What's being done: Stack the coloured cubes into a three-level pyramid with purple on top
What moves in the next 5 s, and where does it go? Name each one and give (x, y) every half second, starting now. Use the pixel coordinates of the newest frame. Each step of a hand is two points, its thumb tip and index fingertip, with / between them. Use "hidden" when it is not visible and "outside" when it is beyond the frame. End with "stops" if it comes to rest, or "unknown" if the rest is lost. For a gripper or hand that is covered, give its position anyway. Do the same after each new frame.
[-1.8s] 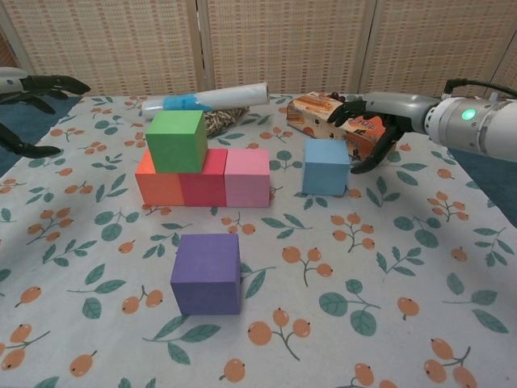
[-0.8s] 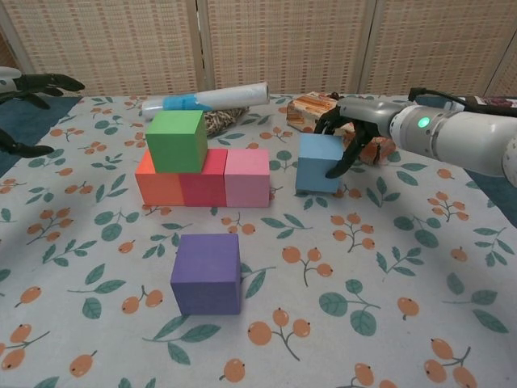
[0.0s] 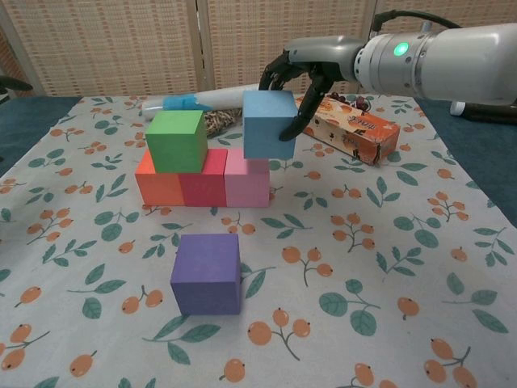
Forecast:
light blue cube: (270, 124) (243, 137) (233, 137) (226, 140) (226, 140) (227, 141) (225, 142) (222, 142) stops
left robot hand: (0, 151)/(31, 88) (0, 157)/(33, 93) (0, 160)/(35, 95) (0, 162)/(35, 97) (0, 163)/(36, 98) (0, 164)/(35, 98) (0, 166)/(33, 100) (0, 169)/(32, 101) (0, 171)/(34, 103) (0, 174)/(33, 104) (0, 177)/(33, 105)
right robot hand: (280, 138)/(261, 94) (252, 150)/(238, 107) (242, 149)/(229, 107) (236, 151)/(222, 109) (236, 152)/(222, 110) (237, 153)/(223, 110) (234, 154)/(221, 111) (231, 154)/(220, 112) (231, 154)/(220, 112) (229, 154)/(218, 112) (228, 155)/(216, 106)

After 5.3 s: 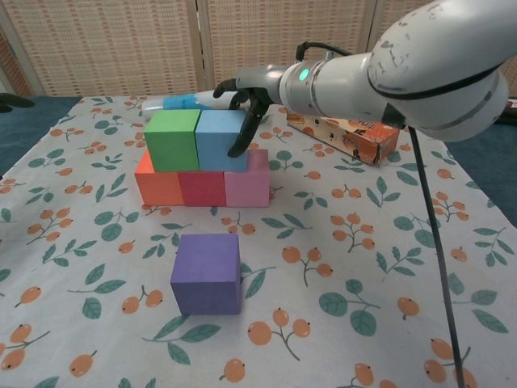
left robot hand: (1, 177)/(34, 104) (5, 174)/(39, 101) (7, 172)/(39, 100) (5, 175)/(38, 103) (3, 177)/(36, 105) (2, 177)/(36, 106) (3, 177)/(36, 106) (1, 178)/(35, 106) (12, 192)/(54, 131) (69, 250)/(131, 186) (148, 286)/(213, 213)
right robot hand: (229, 155)/(215, 96) (230, 151)/(214, 90) (254, 131)/(237, 68) (265, 128)/(250, 67) (256, 137)/(242, 78) (248, 140)/(235, 81) (246, 141)/(233, 82) (248, 141)/(233, 81) (290, 119)/(271, 50) (393, 90)/(376, 18) (476, 89)/(459, 16)

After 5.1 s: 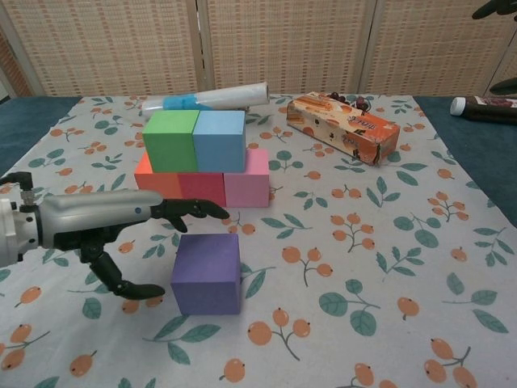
purple cube: (207, 274) (209, 272) (202, 232) (187, 123) (169, 66) (187, 87) (187, 90) (185, 95) stops
left robot hand: (163, 291)/(228, 217) (195, 293)/(248, 218) (189, 246)/(232, 187) (172, 124)/(208, 76) (155, 63)/(188, 27) (172, 85)/(212, 55) (173, 87)/(212, 57) (171, 94)/(210, 64) stops
right robot hand: (490, 90)/(473, 17) (507, 94)/(487, 21) (514, 91)/(499, 16) (515, 89)/(511, 12) outside outside outside outside outside outside outside

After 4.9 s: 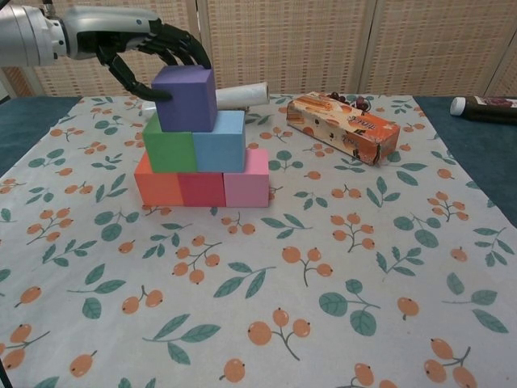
left robot hand: (171, 97)/(210, 69) (168, 95)/(211, 61) (168, 96)/(212, 55) (157, 68)/(196, 23) (101, 61)/(136, 21) (129, 85)/(171, 31) (159, 93)/(204, 40) (174, 97)/(212, 59) (180, 94)/(213, 63) (182, 95)/(214, 63) (186, 98)/(217, 65)

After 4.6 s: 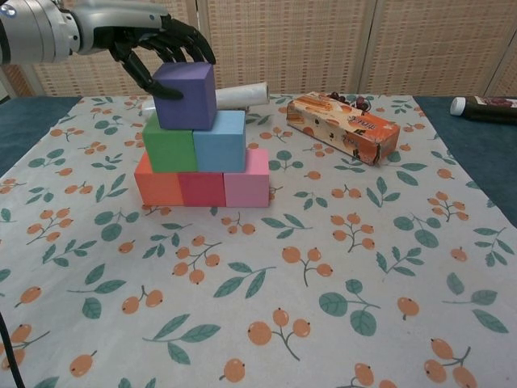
left robot hand: (183, 95)/(214, 63) (186, 99)/(217, 66) (187, 100)/(219, 64) (185, 102)/(222, 53) (179, 84)/(218, 24) (122, 69)/(153, 6) (47, 115)/(71, 65) (54, 176)/(77, 151) (88, 182)/(103, 170) (98, 195)/(112, 180) (108, 198)/(122, 183)
right robot hand: outside outside outside outside outside outside outside (419, 115)/(390, 77) (344, 128)/(338, 129) (305, 164)/(302, 156) (281, 174)/(283, 165)

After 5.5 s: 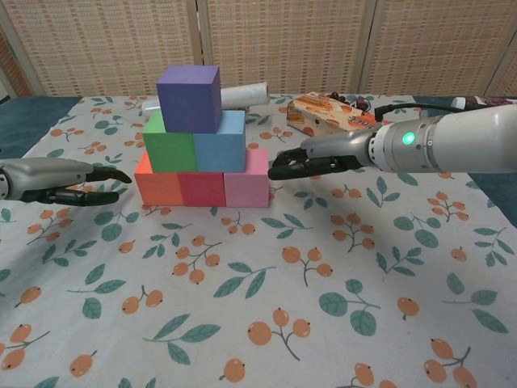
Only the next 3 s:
left robot hand: (118, 197)/(131, 182) (126, 197)/(134, 181) (126, 196)/(134, 180) (84, 169)/(99, 156) outside outside outside
right robot hand: (269, 175)/(272, 166) (262, 175)/(267, 165) (263, 174)/(266, 165) (303, 138)/(300, 133) outside outside outside

